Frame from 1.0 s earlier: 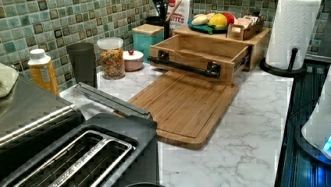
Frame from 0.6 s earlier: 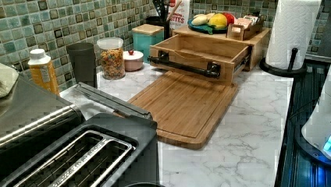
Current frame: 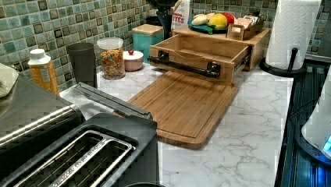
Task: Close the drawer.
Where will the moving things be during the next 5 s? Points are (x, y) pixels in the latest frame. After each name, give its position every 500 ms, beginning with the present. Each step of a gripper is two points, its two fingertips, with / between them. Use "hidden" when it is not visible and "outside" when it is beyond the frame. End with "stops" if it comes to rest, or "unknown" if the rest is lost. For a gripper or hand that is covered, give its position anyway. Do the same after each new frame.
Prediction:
wooden drawer with black handle: (201, 57) (201, 57) (201, 57) (201, 57) (201, 57) (202, 56) (208, 52) (216, 47) (218, 45) stops
black robot gripper: (166, 33)/(168, 32) (164, 45)/(167, 44) (162, 60)/(164, 60) (167, 76)/(170, 75) (174, 79)/(177, 78) (179, 76)/(182, 75) (188, 70)/(190, 69) (200, 60)/(203, 60) (204, 57)/(207, 56) stops

